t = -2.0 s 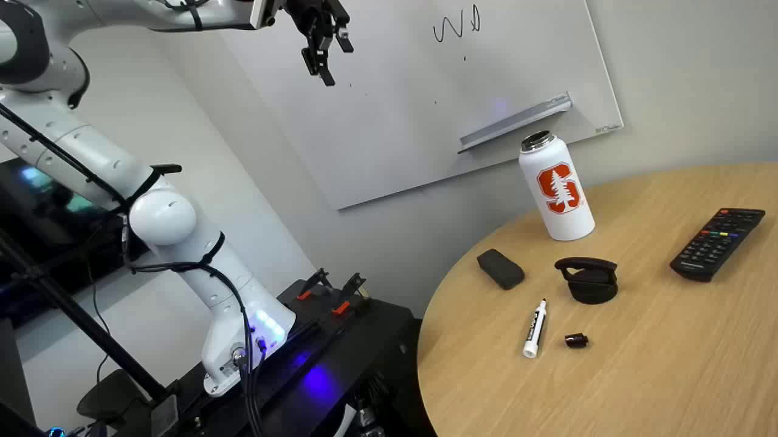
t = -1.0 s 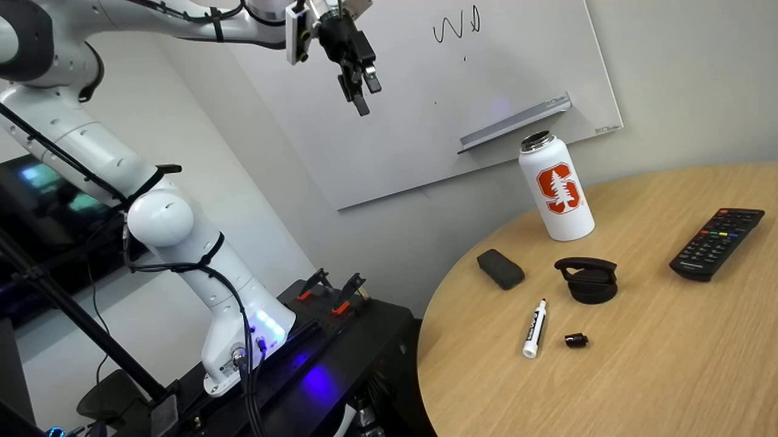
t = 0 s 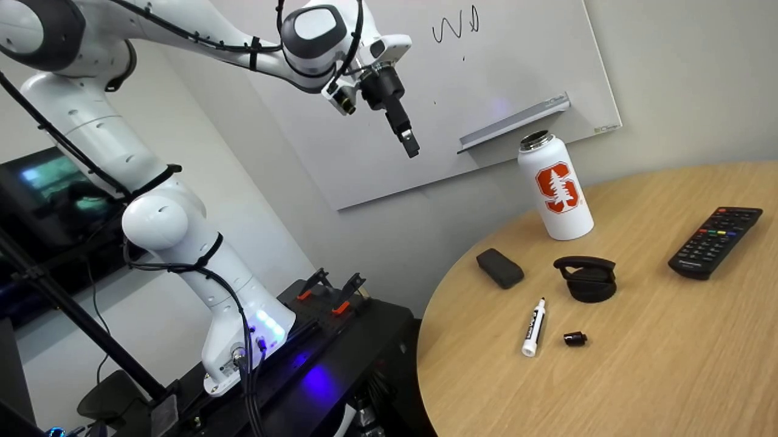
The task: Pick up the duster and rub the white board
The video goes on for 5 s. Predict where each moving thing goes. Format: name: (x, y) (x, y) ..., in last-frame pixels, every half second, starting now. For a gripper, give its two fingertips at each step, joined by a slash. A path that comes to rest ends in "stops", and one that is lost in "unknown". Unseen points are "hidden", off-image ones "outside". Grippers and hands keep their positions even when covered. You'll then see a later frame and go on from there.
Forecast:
gripper: (417, 151)/(415, 156) (418, 183)/(429, 175) (429, 209)/(447, 192) (431, 215)/(456, 194) (449, 236)/(480, 212) (464, 245)/(494, 221) (464, 252)/(494, 229) (471, 259)/(501, 236) (481, 268)/(511, 246) (487, 272)/(514, 251) (495, 271)/(511, 258)

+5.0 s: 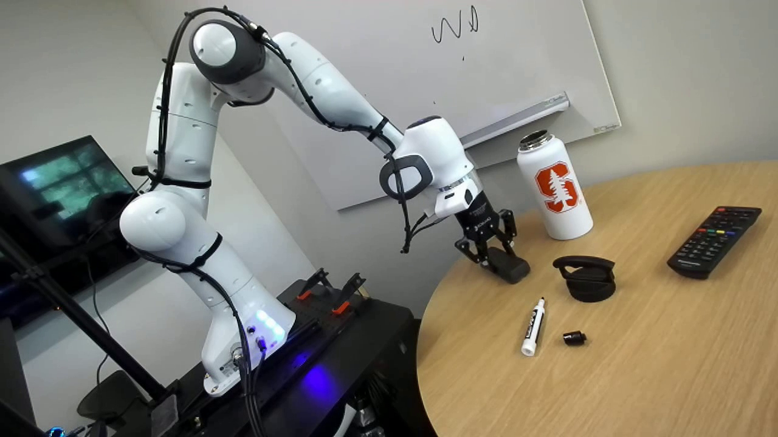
black whiteboard duster: (504, 265) (494, 244) (463, 215) (439, 166) (428, 138) (424, 110) (405, 43) (406, 39) (417, 29) (424, 27) (423, 24)
gripper: (495, 271)/(511, 258) (485, 252)/(500, 238) (457, 223)/(468, 207) (436, 175)/(441, 158) (425, 142)/(428, 126) (424, 117)/(425, 101) (406, 48)/(402, 32) (406, 47)/(402, 31) (417, 34)/(411, 19) (427, 33)/(420, 20) (429, 26)/(419, 18)

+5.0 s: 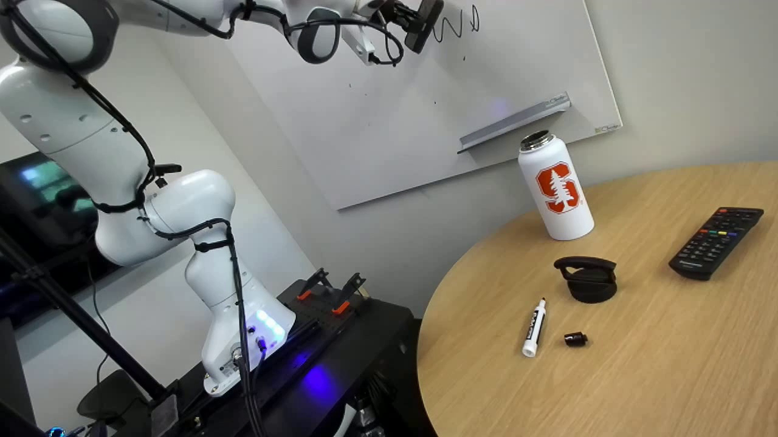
black whiteboard duster: (423, 24) (429, 19) (432, 17) (432, 16) (432, 15) (432, 15) (440, 22) (449, 25) (460, 24) (469, 23) (445, 16)
gripper: (429, 26)/(419, 18) (438, 22)/(423, 17) (440, 19)/(425, 16) (465, 34)/(450, 30) (474, 32)/(458, 27) (438, 17)/(423, 13) (438, 21)/(422, 18) (470, 34)/(454, 31) (489, 36)/(473, 33) (476, 20)/(460, 17) (449, 13)/(432, 11)

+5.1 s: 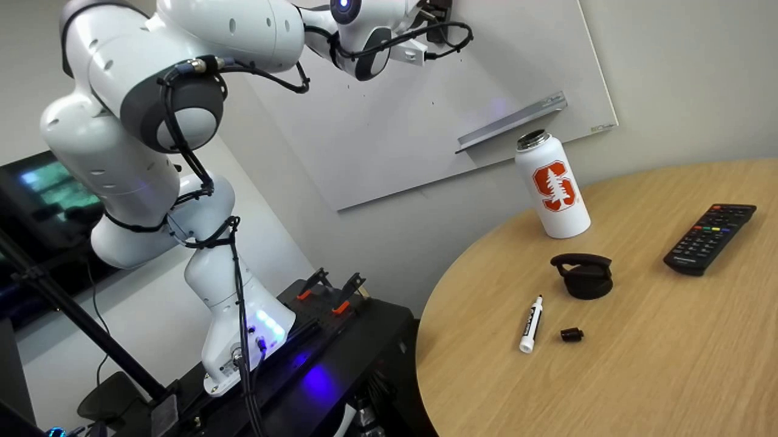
black whiteboard duster: (439, 15) (445, 34) (451, 56) (438, 71) (430, 89) (435, 102) (437, 146) (432, 197) (430, 229) (460, 244) (498, 255)
gripper: (447, 16)/(431, 14) (451, 27)/(435, 25) (458, 58)/(442, 55) (445, 70)/(431, 71) (437, 87)/(425, 90) (440, 97)/(429, 100) (445, 146)/(435, 145) (439, 204)/(432, 197) (434, 233)/(429, 223) (454, 257)/(451, 245) (500, 261)/(495, 248)

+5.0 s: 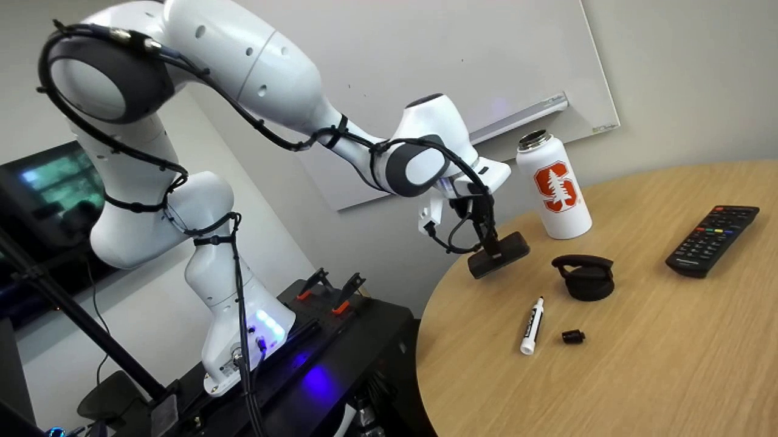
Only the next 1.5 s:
gripper: (500, 261)/(495, 248) (509, 252)/(501, 238) (494, 234)/(478, 218) (457, 189)/(437, 181)

